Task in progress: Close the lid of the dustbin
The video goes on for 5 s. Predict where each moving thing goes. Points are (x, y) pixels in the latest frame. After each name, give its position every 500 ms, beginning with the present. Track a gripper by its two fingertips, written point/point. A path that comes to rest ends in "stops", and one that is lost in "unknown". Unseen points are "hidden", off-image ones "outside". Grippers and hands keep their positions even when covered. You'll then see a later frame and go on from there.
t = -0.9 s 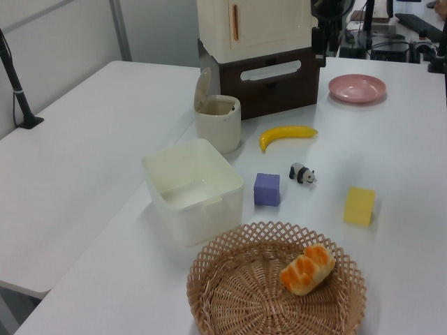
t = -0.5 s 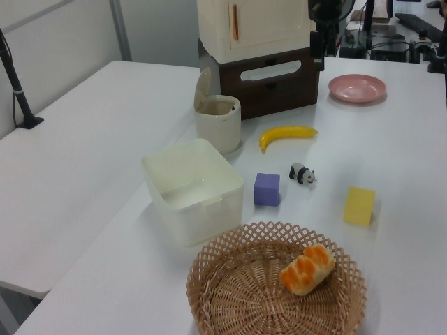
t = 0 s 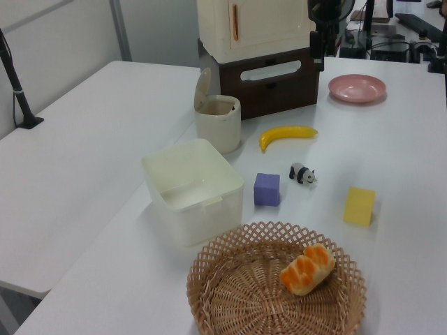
gripper: (331, 56)/(320, 71) (331, 56)/(321, 71) (322, 66)/(320, 70) (278, 66)/(277, 68) (232, 59)/(230, 60) (210, 54)/(207, 55) (203, 64)/(200, 65) (196, 63)/(194, 65) (206, 59)/(203, 60) (203, 67)/(201, 68) (204, 65)/(202, 66)

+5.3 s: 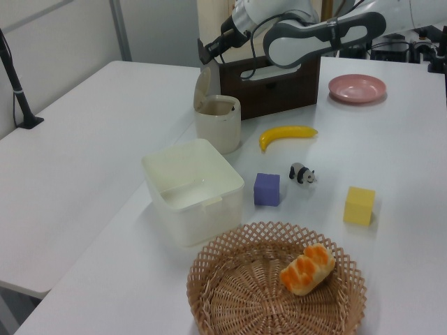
gripper: (204, 61)/(202, 62) (205, 68)/(202, 69) (205, 75)/(202, 76) (206, 64)/(204, 65) (209, 56)/(207, 57) (200, 66)/(198, 67) (198, 71)/(196, 72) (212, 84)/(211, 86) (220, 97)/(219, 98) (221, 98)/(220, 99) (236, 93)/(234, 94)

